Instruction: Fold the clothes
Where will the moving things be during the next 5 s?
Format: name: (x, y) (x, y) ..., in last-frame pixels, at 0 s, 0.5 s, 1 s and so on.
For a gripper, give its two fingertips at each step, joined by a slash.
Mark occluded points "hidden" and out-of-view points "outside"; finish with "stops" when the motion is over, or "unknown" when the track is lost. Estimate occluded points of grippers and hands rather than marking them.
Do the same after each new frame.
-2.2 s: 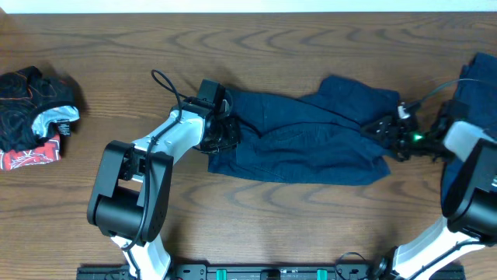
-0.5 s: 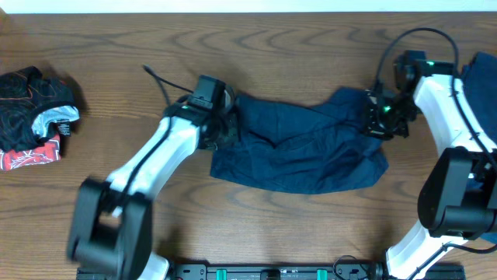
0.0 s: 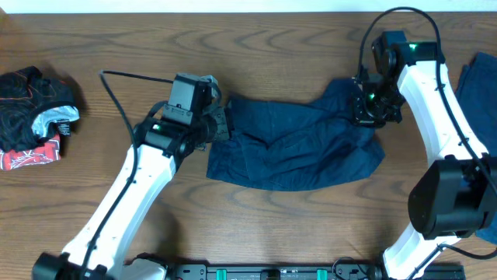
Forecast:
navy blue shorts: (297, 139) (296, 142) (283, 151) (271, 158) (261, 158) (251, 159) (247, 159) (245, 160) (245, 160) (245, 157) (245, 155)
robot's left gripper: (224, 121)/(225, 121) (241, 132)/(241, 132) (259, 136)/(260, 136) (242, 140)/(242, 140) (206, 125)/(206, 125) (188, 126)/(189, 126) (181, 124)/(182, 123) (166, 124)/(167, 124) (163, 126)/(164, 125) (155, 125)/(158, 124) (131, 123)/(135, 121)
robot's right gripper: (357, 128)/(357, 128) (351, 130)/(351, 130) (324, 136)/(324, 136) (303, 140)/(303, 140) (288, 143)/(288, 143) (278, 148)/(278, 148) (250, 144)/(271, 138) (219, 134)/(241, 126) (259, 106)/(265, 105) (293, 125)/(293, 125) (229, 137)/(231, 136)

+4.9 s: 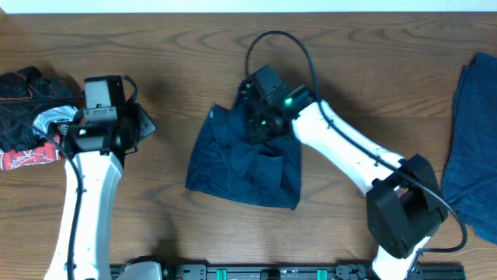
robot's left gripper: (134, 125)/(137, 123) (130, 126)/(135, 123) (130, 126)/(135, 122) (130, 123)/(135, 120) (129, 123)/(135, 119) (127, 124)/(137, 118) (127, 125)/(137, 119) (126, 130)/(145, 118) (148, 132)/(169, 119) (189, 143)/(211, 131) (209, 153)/(223, 145)
robot's right gripper: (251, 133)/(251, 133) (206, 158)/(206, 158) (239, 113)/(239, 113) (265, 159)/(265, 159) (228, 189)/(228, 189) (246, 130)/(246, 130) (244, 152)/(244, 152) (243, 154)/(245, 154) (267, 101)/(273, 99) (282, 119)/(282, 118) (288, 127)/(288, 127)

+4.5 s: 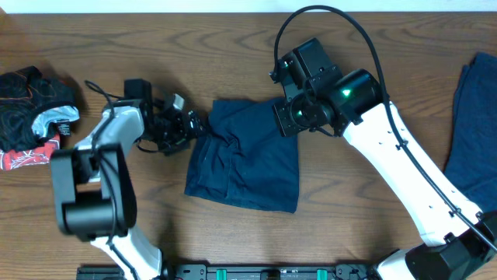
navy blue shorts: (245, 156) (248, 157) (250, 159) (250, 164) (250, 163) (251, 161) (247, 161) (243, 163) (244, 163) (239, 149) (200, 109)
robot's left gripper: (192, 145)/(213, 133) (209, 153)/(223, 145) (214, 148)/(225, 141) (214, 152)/(225, 145) (215, 154)/(227, 147) (214, 154)/(227, 147) (216, 153)/(227, 145) (228, 155)/(238, 150) (230, 156)/(236, 154) (235, 147)/(236, 147) (192, 97)/(193, 96)
robot's right gripper: (282, 119)/(283, 119) (288, 128)/(288, 128) (277, 144)/(277, 144) (254, 165)/(254, 165) (255, 162)/(255, 162) (307, 138)/(307, 138) (299, 165)/(299, 165) (284, 168)/(284, 168) (284, 168)/(284, 168) (287, 169)/(287, 169) (300, 138)/(300, 138)

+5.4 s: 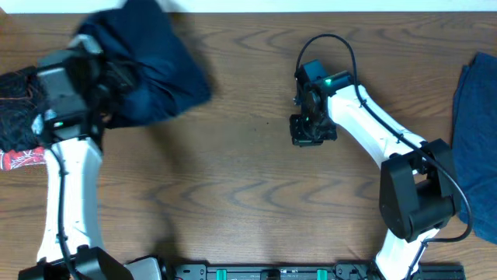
navy blue shorts: (141, 70) (35, 61) (12, 87) (17, 89) (23, 84) (30, 66) stops
black patterned garment with grey lining: (33, 108) (33, 108) (35, 108) (42, 107) (43, 107) stops
robot's left gripper: (120, 61)/(122, 60) outside outside outside outside outside outside outside (1, 129)/outside (11, 132)/outside (2, 90)/outside
robot's right gripper: (301, 145)/(301, 145) (300, 158)/(300, 158) (297, 165)/(297, 165) (291, 165)/(299, 164) (290, 165)/(299, 165) (289, 165)/(298, 165) (287, 164)/(293, 164) (276, 173)/(289, 170) (275, 162)/(284, 159) (258, 127)/(271, 121) (250, 133)/(253, 131)

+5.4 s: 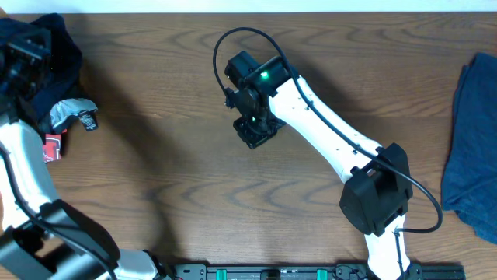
navy blue shorts: (30, 66) (30, 67) (30, 68) (30, 68) (30, 71) (29, 77) (28, 84) (30, 97) (35, 114) (37, 131) (37, 138)
black patterned garment with grey lining: (46, 105) (46, 105) (46, 105) (46, 105) (46, 105) (46, 106) (48, 107) (51, 112) (56, 119) (59, 126) (61, 130)
red garment with white print: (30, 142) (30, 142) (30, 142) (30, 142) (30, 142) (31, 142) (33, 143) hidden hidden (35, 124) (35, 124)
robot's left gripper: (44, 33)/(45, 28) (39, 30)/(41, 25) (13, 24)/(14, 19) outside outside outside outside (24, 123)/(24, 123) (41, 148)/(41, 148) (40, 178)/(40, 177) (39, 182)/(37, 168)
robot's right gripper: (253, 144)/(254, 144) (253, 157)/(253, 157) (244, 175)/(244, 175) (242, 180)/(242, 180) (240, 181)/(240, 181) (238, 181)/(239, 181) (239, 181)/(239, 181) (241, 184)/(241, 183) (241, 184)/(242, 184) (242, 184)/(242, 184) (237, 183)/(240, 181)

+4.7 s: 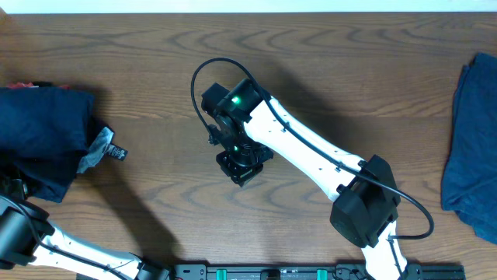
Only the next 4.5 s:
navy blue shorts: (37, 138) (38, 138) (40, 135) (40, 135) (40, 135) (41, 135) (45, 132) (45, 134) (46, 138) (48, 140)
robot's left gripper: (40, 177)/(40, 177) (38, 186)/(35, 165) (29, 182)/(27, 167) (40, 182)/(39, 173) outside (18, 96)/(19, 95) (55, 119)/(55, 118) (54, 119)/(55, 119) (26, 128)/(29, 121) outside/(4, 76)
robot's right gripper: (241, 184)/(242, 184) (234, 179)/(236, 178) (240, 177)/(241, 177) (243, 181)/(246, 180) (244, 181)/(245, 181) (243, 183)/(244, 182) (244, 180)/(244, 180) (247, 178)/(247, 178) (248, 178)/(248, 178) (262, 151)/(262, 151)

